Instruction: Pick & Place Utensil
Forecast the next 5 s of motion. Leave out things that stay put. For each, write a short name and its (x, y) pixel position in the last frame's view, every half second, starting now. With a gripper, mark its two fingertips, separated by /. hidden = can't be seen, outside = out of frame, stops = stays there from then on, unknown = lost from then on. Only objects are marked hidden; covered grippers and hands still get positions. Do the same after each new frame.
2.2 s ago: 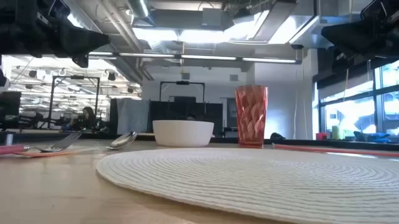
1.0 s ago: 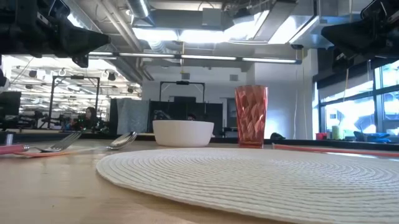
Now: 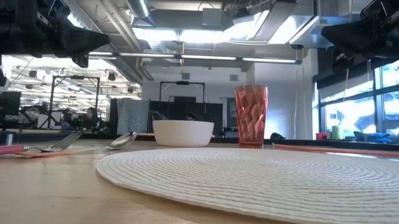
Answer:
white bowl: (183, 133) (183, 133) (183, 133) (183, 133) (183, 133) (183, 133) (183, 133) (183, 133) (183, 133) (188, 126) (210, 104)
robot's left gripper: (109, 39)/(109, 39) (109, 39)/(109, 39) (109, 39)/(109, 39) (109, 30)/(109, 30) (115, 30)/(115, 30) (164, 54)/(164, 54) (197, 92)/(198, 87) (189, 121)/(194, 118) (185, 133)/(190, 134) (190, 133)/(190, 133) (217, 92)/(217, 92)
robot's right gripper: (324, 31)/(323, 32) (324, 31)/(323, 32) (324, 31)/(323, 32) (324, 30)/(323, 31) (324, 28)/(323, 29) (319, 34)/(319, 35) (319, 36)/(318, 37) (318, 43)/(318, 44) (318, 45)/(318, 46) stops

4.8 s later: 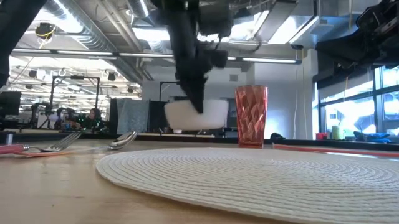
white bowl: (196, 114) (229, 87) (251, 107) (269, 134) stops
robot's left gripper: (202, 112)/(202, 112) (228, 78)/(228, 78) (252, 94)/(252, 94) (262, 133)/(262, 133) (278, 83)/(279, 75) outside (134, 21)/(134, 21) (119, 39)/(119, 39) (123, 42)/(123, 42) (125, 43)/(125, 43) (123, 57)/(123, 57)
robot's right gripper: (318, 46)/(317, 47) (317, 46)/(316, 47) (317, 46)/(316, 47) (316, 52)/(316, 53) (316, 52)/(316, 53) (317, 51)/(317, 52) (319, 51)/(318, 51) (320, 51)/(319, 52) (314, 52)/(314, 52) (302, 32)/(302, 32) (263, 40)/(263, 40)

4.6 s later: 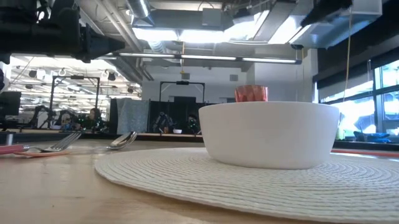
red translucent tumbler: (251, 116) (251, 116) (251, 116) (251, 116) (254, 110) (278, 94) (307, 81) (309, 95) (308, 100) (313, 103) (315, 103)
robot's left gripper: (125, 44)/(125, 44) (123, 59)/(123, 59) (122, 68)/(122, 68) stops
robot's right gripper: (297, 29)/(297, 29) (261, 50)/(260, 51) (256, 73)/(251, 73) (258, 90)/(253, 90) (258, 99)/(258, 99) (296, 66)/(296, 66) (316, 53)/(315, 53) (320, 69)/(319, 69) (315, 69)/(310, 71) (326, 64)/(312, 71) (327, 37)/(309, 51)

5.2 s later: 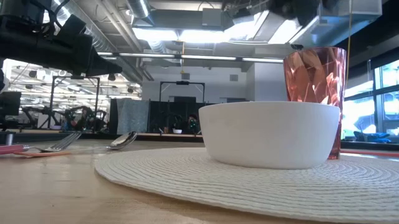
red straw: (338, 151) (338, 151) (338, 151) (338, 151) (338, 151) (335, 147) (315, 116) (299, 74) (281, 34) (266, 22) (271, 10)
robot's left gripper: (122, 69)/(122, 69) (122, 70)/(122, 70) (122, 70)/(122, 70) (122, 70)/(122, 70) (122, 70)/(122, 70) (122, 70)/(122, 70) (122, 70)/(122, 70) (122, 70)/(122, 70) (122, 70)/(122, 70) (122, 73)/(122, 73) (121, 77)/(121, 77)
robot's right gripper: (322, 8)/(301, 24) (298, 8)/(297, 12) (333, 72)/(333, 74) (348, 111)/(353, 115) (349, 140)/(353, 143) (363, 160)/(364, 159) (354, 147)/(354, 147) (314, 71)/(314, 71) (306, 33)/(306, 33) (291, 20)/(291, 20) outside

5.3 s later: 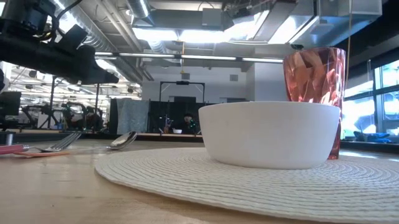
red straw: (282, 4) hidden (300, 14) (273, 46) (246, 77) (231, 118) (234, 151) stops
robot's left gripper: (119, 80)/(119, 80) (118, 76)/(119, 76) (120, 75)/(121, 75) (120, 75)/(120, 75) (120, 75)/(120, 75) (120, 75)/(120, 75) (121, 76)/(121, 76) (140, 81)/(140, 81) (175, 101)/(175, 101) (185, 133)/(184, 130) (180, 152)/(179, 152)
robot's right gripper: outside outside (297, 1)/(297, 1) (300, 29)/(300, 29) (300, 34)/(296, 39) (301, 33)/(295, 41) (309, 5)/(306, 10) (323, 23)/(323, 23) (331, 20)/(331, 20) stops

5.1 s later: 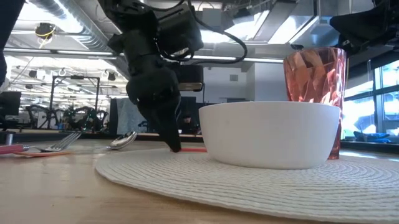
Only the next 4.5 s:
white bowl: (269, 134) (266, 134) (264, 134) (261, 134) stops
red straw: (234, 151) (234, 151) (235, 146) (236, 134) (242, 96) (246, 56) (255, 35) (268, 25) (280, 38) (291, 47)
round woven placemat: (273, 179) (271, 177) (268, 176) (265, 175) stops
robot's left gripper: (180, 152)/(179, 152) (179, 153)/(179, 153) (181, 149)/(181, 149) (186, 134)/(186, 134) (174, 76)/(174, 76) (189, 24)/(189, 24) outside outside outside (248, 3)/(247, 3)

